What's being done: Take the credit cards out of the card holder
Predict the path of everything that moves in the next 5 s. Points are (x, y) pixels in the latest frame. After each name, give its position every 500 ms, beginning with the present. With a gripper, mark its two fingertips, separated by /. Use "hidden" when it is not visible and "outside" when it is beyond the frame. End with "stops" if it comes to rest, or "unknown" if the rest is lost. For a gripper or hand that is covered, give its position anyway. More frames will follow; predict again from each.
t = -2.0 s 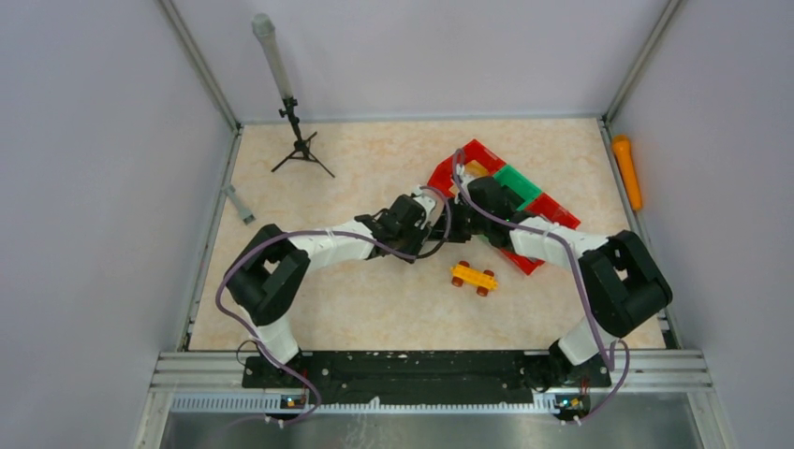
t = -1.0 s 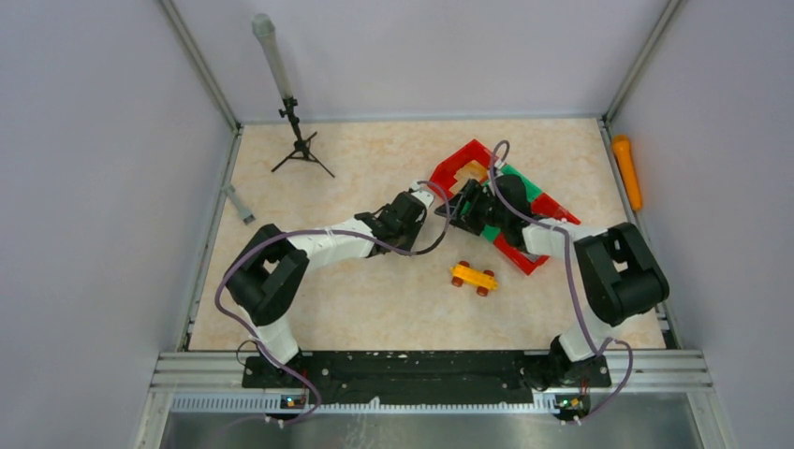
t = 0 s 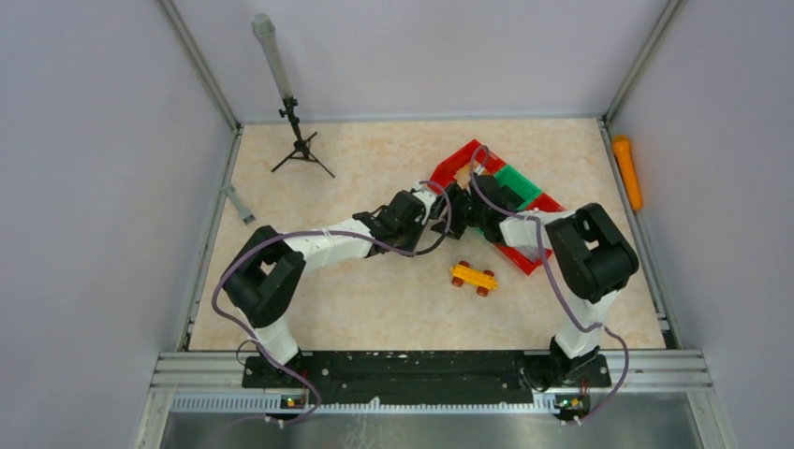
black card holder: (411, 241) (411, 241) (408, 244) (404, 250) (404, 242) (408, 239) (410, 235) (405, 232) stops
silver credit card with black stripe: hidden hidden hidden (417, 251) (417, 244) (420, 241) (422, 238) (418, 233) stops
robot's left gripper: (408, 244)/(414, 247) (410, 246)/(424, 254) (395, 235)/(414, 240) (390, 226)/(405, 226) (371, 220)/(395, 219) (398, 230)/(403, 230) (403, 229)/(403, 229) (397, 226)/(397, 226) (396, 216)/(396, 216) (398, 218)/(398, 217) (389, 217)/(394, 216)
robot's right gripper: (418, 216)/(430, 228) (421, 223)/(425, 227) (424, 228)/(426, 229) (420, 238)/(421, 238) (427, 225)/(428, 225) (432, 223)/(432, 223) (428, 224)/(431, 223) (420, 231)/(426, 228) stops

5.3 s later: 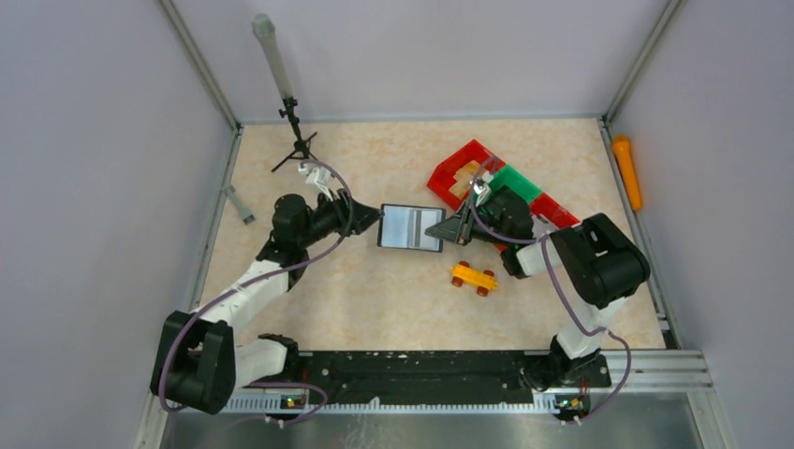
robot's left gripper: (373, 211)/(383, 212) (407, 226)/(414, 228) (414, 232)/(417, 232) (417, 233)/(417, 233) (411, 229)/(411, 229) (406, 225)/(406, 225) (405, 224)/(409, 224) (415, 232)/(416, 232) (412, 230)/(412, 230) (410, 228)/(410, 228) (406, 226)/(406, 226)

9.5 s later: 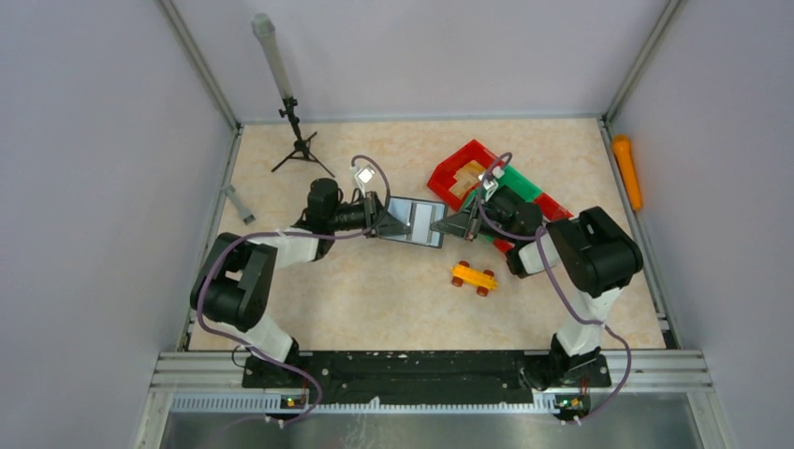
black card holder: (412, 222) (415, 220) (416, 220) (416, 220) (417, 220) (414, 223) (412, 226) (405, 235) (410, 241) stops
silver credit card with black stripe: (418, 222) (409, 218) (405, 216) (406, 216) (410, 218) (396, 214) (382, 209) (372, 209) (393, 219) (410, 227) (416, 230)
robot's left gripper: (410, 230)/(410, 229) (404, 226)/(404, 226) (393, 220)/(393, 220) (398, 223)/(398, 223) (403, 227)/(406, 225) (406, 223)/(406, 223) (381, 211)/(381, 211) (372, 212)/(372, 212) (388, 222)/(388, 222) (412, 232)/(412, 232) (415, 234)/(415, 234)
robot's right gripper: (432, 224)/(432, 224) (432, 223)/(432, 223) (434, 222)/(434, 222) (434, 221)/(434, 221) (433, 223)/(433, 223) (430, 226)/(430, 226) (429, 228)/(430, 228) (420, 236)/(420, 236) (427, 228)/(441, 228) (429, 225)/(436, 220) (421, 234)/(422, 231)

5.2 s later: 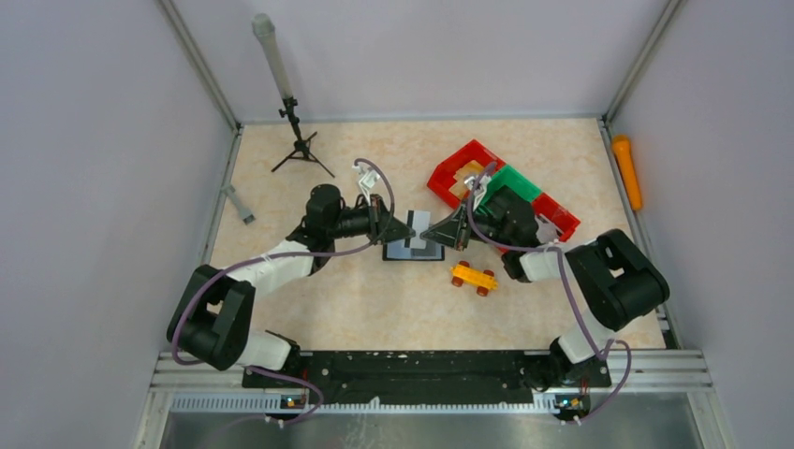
robot's left gripper: (415, 232)/(416, 232) (393, 220)/(410, 224) (361, 226)/(387, 223) (361, 233)/(385, 231) (362, 233)/(386, 231) (360, 231)/(387, 228) (358, 232)/(387, 230) (364, 245)/(390, 242) (364, 239)/(391, 236) (368, 241)/(392, 239) (384, 242)/(405, 239)
robot's right gripper: (420, 234)/(420, 234) (438, 220)/(438, 220) (514, 212)/(514, 212) (538, 224)/(538, 224) (548, 229)/(548, 229) (532, 233)/(550, 218) (450, 211)/(484, 200) (437, 231)/(470, 225) (440, 228)/(463, 225) (447, 240)/(464, 238) (445, 239)/(446, 239)

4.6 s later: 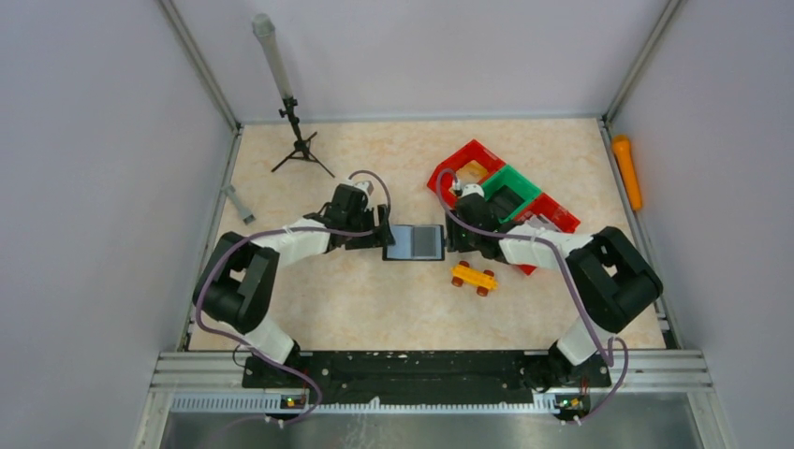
robot's left gripper: (370, 245)/(394, 242) (386, 242)/(407, 240) (390, 241)/(413, 240) (392, 240)/(417, 240) (392, 234)/(417, 235) (392, 238)/(394, 238) (382, 242)/(387, 241) (375, 245)/(391, 241) (391, 249)/(401, 244) (391, 242)/(402, 235) (392, 241)/(397, 238)
robot's right gripper: (448, 242)/(460, 240) (444, 239)/(445, 238) (432, 236)/(432, 236) (431, 235)/(431, 234) (434, 234)/(434, 234) (444, 230)/(445, 230) (448, 241)/(448, 241) stops

